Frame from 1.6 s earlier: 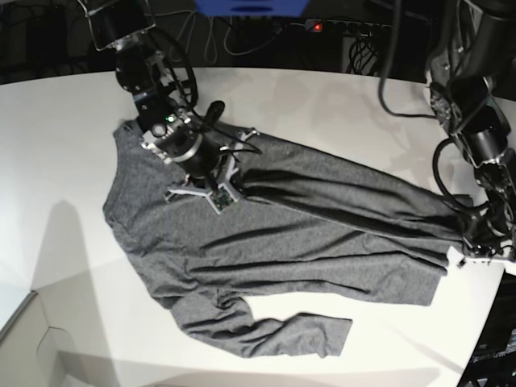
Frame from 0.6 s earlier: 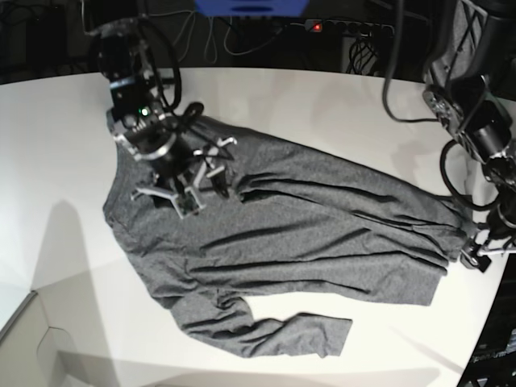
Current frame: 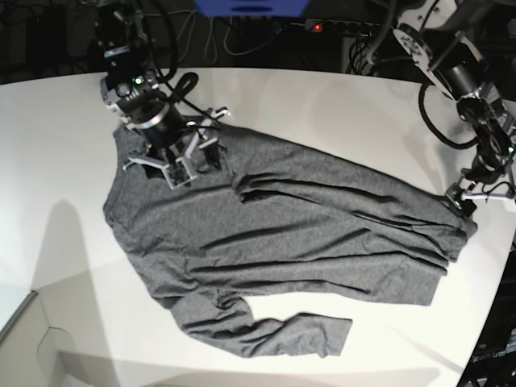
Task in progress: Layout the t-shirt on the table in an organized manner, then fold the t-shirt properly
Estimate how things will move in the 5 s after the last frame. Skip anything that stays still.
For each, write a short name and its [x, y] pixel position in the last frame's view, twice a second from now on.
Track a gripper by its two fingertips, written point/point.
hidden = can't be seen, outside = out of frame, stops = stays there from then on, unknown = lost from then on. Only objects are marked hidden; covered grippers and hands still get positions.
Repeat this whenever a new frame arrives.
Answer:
robot's left gripper: [480, 185]/[454, 212] [462, 215]/[435, 241] [446, 226]/[444, 228] [457, 222]/[455, 224] [457, 222]/[455, 224] [460, 222]/[458, 223] [461, 221]/[459, 223] [464, 224]/[462, 226] stops
robot's right gripper: [217, 166]/[191, 179] [217, 150]/[191, 163] [198, 141]/[172, 152] [235, 131]/[210, 145] [248, 132]/[225, 146] [239, 145]/[237, 146] [241, 159]/[240, 160] [236, 177]/[235, 178] [250, 163]/[228, 179] [260, 142]/[239, 157] [258, 132]/[242, 144]

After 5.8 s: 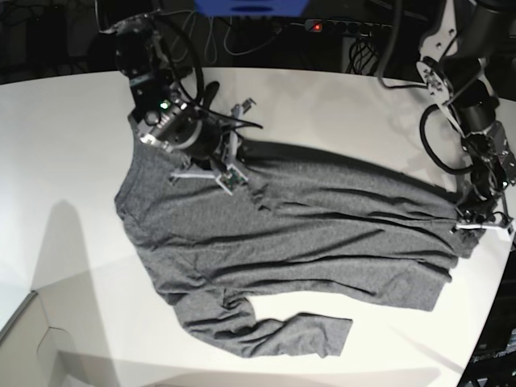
grey long-sleeved shirt: [271, 239] [271, 243] [272, 246] [272, 244] [272, 241] [271, 236] [271, 236] [272, 235] [273, 230] [279, 219] [293, 196]
robot's left gripper: [465, 227]/[463, 229] [470, 228]/[468, 229] [473, 236]/[471, 238] [475, 241]/[473, 243] [474, 241]/[472, 243] [474, 241]/[472, 243] [474, 241]/[472, 243] [474, 241]/[472, 243] [475, 241]/[473, 243] [479, 217]/[477, 219] [502, 172]/[500, 174]
robot's right gripper: [243, 160]/[242, 161] [238, 177]/[237, 178] [231, 184]/[223, 192] [213, 183]/[203, 192] [176, 138]/[151, 152] [159, 119]/[134, 132] [177, 110]/[153, 127] [180, 113]/[155, 127] [156, 120]/[153, 122] [140, 112]/[137, 114] [135, 93]/[133, 95]

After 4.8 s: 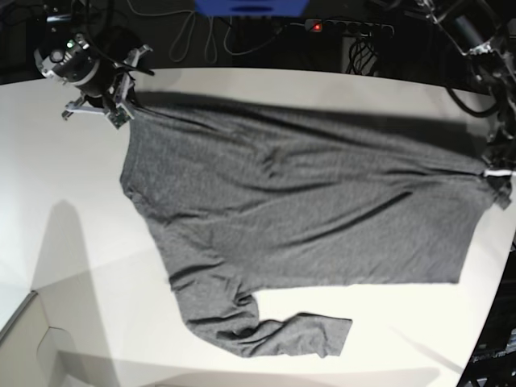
grey long-sleeved shirt: [288, 207] [295, 189] [293, 184] stops
robot's left gripper: [496, 185]/[494, 187] [498, 155]/[497, 156] [491, 145]/[489, 147] [493, 142]/[488, 148] [509, 128]/[501, 138] [514, 162]/[509, 172] [509, 218]/[501, 229] [493, 246]/[483, 254] [494, 253]/[484, 261] [484, 252]/[473, 259] [486, 247]/[475, 253]
robot's right gripper: [134, 101]/[132, 103] [135, 82]/[132, 84] [135, 78]/[132, 80] [134, 83]/[119, 93] [133, 83]/[119, 93] [108, 117]/[89, 127] [129, 171]/[103, 185] [162, 241]/[139, 250] [193, 244]/[171, 249] [187, 242]/[186, 242] [186, 239]/[185, 239]

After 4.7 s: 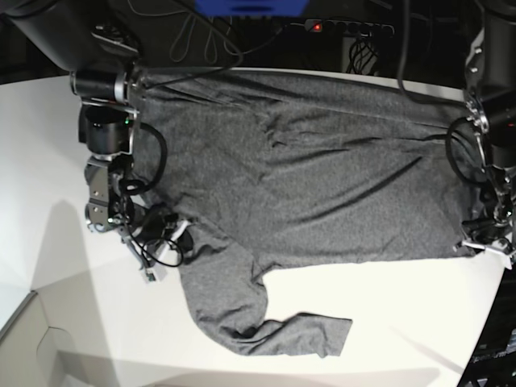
grey long-sleeved shirt: [294, 182] [294, 182] [294, 182] [294, 182] [292, 182] [284, 182] [279, 179] [274, 170] [274, 160] [269, 156] [268, 154]
robot's left gripper: [480, 246]/[469, 253] [484, 246]/[473, 252] [470, 234]/[459, 239] [470, 230]/[459, 236] [460, 236]/[459, 236] [460, 251]/[459, 251] [464, 248]/[463, 249] [467, 248]/[466, 248] [487, 223]/[486, 223] [482, 180]/[481, 180] [481, 176]/[480, 176]
robot's right gripper: [188, 240]/[187, 240] [186, 239]/[185, 239] [186, 238]/[185, 238] [183, 237]/[183, 238] [177, 236]/[176, 236] [158, 234]/[157, 235] [132, 238]/[131, 238] [132, 220]/[130, 220] [136, 176]/[134, 176] [139, 139]/[138, 140] [137, 133]/[136, 133]

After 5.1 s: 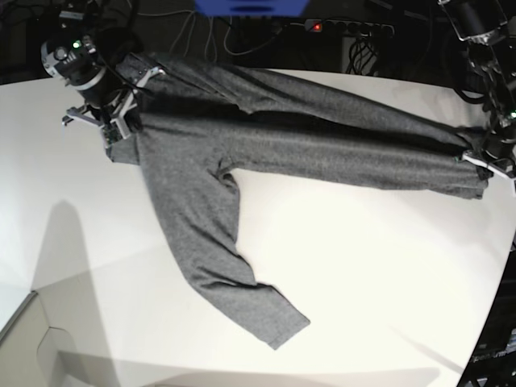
grey long-sleeved shirt: [268, 154] [268, 154] [268, 154] [268, 153] [268, 154] [265, 161] [263, 162] stops
robot's left gripper: [481, 176]/[480, 177] [482, 181]/[481, 181] [482, 180]/[481, 180] [482, 179]/[481, 180] [482, 180]/[481, 181] [478, 175]/[477, 175] [484, 165]/[483, 165] [487, 166]/[480, 169] [492, 163]/[476, 171] stops
robot's right gripper: [138, 127]/[137, 127] [140, 124]/[139, 124] [148, 110]/[147, 111] [155, 103]/[154, 103] [160, 109]/[159, 110] [147, 139]/[146, 139] [144, 150]/[143, 150] [145, 149]/[142, 150] [134, 145]/[116, 155] [152, 197]/[126, 211] [200, 268]/[178, 276]

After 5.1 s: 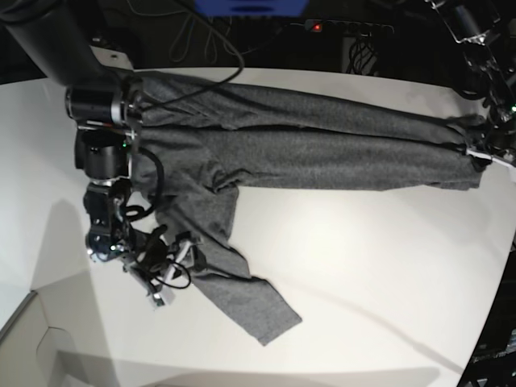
grey long-sleeved shirt: [260, 162] [260, 162] [261, 162] [263, 156] [265, 150] [268, 146] stops
robot's left gripper: [491, 161]/[475, 169] [489, 158]/[473, 165] [489, 158]/[473, 165] [489, 158]/[473, 165] [490, 160]/[474, 167] [490, 160]/[474, 167] [490, 160]/[474, 168] [491, 161]/[475, 168] [492, 164]/[476, 171] [505, 202]/[482, 211] [319, 235]/[285, 229]
robot's right gripper: [202, 264]/[181, 271] [191, 265]/[168, 267] [198, 262]/[197, 262] [209, 279]/[207, 279] [300, 212]/[299, 213] [344, 167]/[343, 168] [360, 144]/[359, 146] [367, 128]/[366, 130] [380, 114]/[369, 129] [295, 152]/[279, 165] [164, 171]/[146, 177]

